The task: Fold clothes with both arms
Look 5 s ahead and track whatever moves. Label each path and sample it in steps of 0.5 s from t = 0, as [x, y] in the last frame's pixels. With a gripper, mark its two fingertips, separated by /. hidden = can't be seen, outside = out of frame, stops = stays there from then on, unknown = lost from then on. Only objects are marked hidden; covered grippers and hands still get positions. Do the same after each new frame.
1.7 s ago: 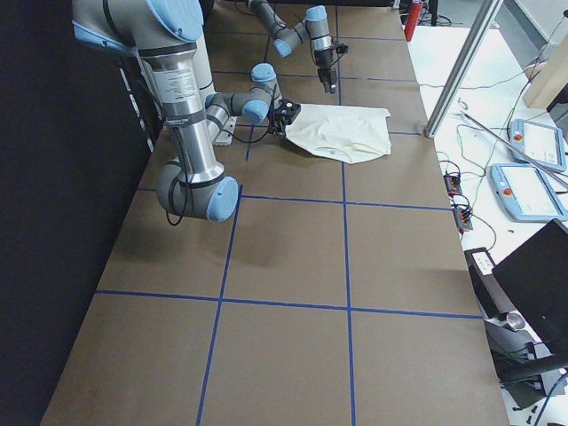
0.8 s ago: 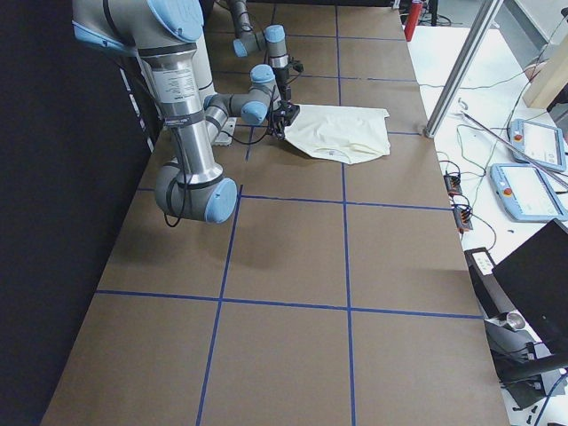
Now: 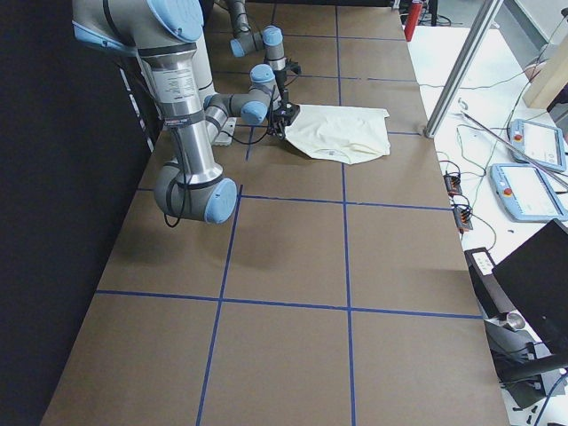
cream-white garment: [337, 133] [330, 131] [323, 130] [316, 128] [323, 132] [332, 137] [337, 138] stops
robot's left gripper: [281, 104]/[285, 108] [283, 106]/[284, 107] [281, 100]/[281, 101] [274, 85]/[275, 86] [298, 83]/[299, 83] [331, 93]/[331, 93] [350, 99]/[350, 99] [357, 91]/[360, 92] [344, 97]/[344, 97] [331, 104]/[331, 104] [320, 113]/[320, 113]
robot's right gripper: [283, 137]/[283, 137] [284, 137]/[283, 137] [282, 136]/[282, 136] [263, 124]/[263, 125] [297, 122]/[296, 122] [333, 136]/[333, 136] [348, 147]/[347, 147] [353, 150]/[353, 151] [354, 149]/[354, 150] [363, 141]/[360, 147] [370, 129]/[361, 145]

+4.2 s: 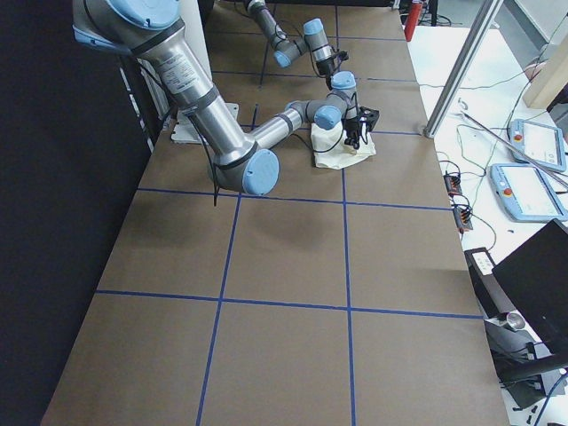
robot's left gripper: [338, 101]/[338, 101] [325, 108]/[325, 108] [320, 113]/[320, 113] [326, 109]/[326, 109] [328, 93]/[328, 93] [334, 52]/[334, 52] outside outside outside stops
robot's right gripper: [358, 147]/[357, 148] [367, 136]/[361, 146] [370, 128]/[361, 144] [368, 128]/[359, 145] [365, 141]/[357, 159] [372, 177]/[369, 199] [379, 216]/[383, 243] [346, 249]/[349, 280] [329, 256]/[330, 287] stops

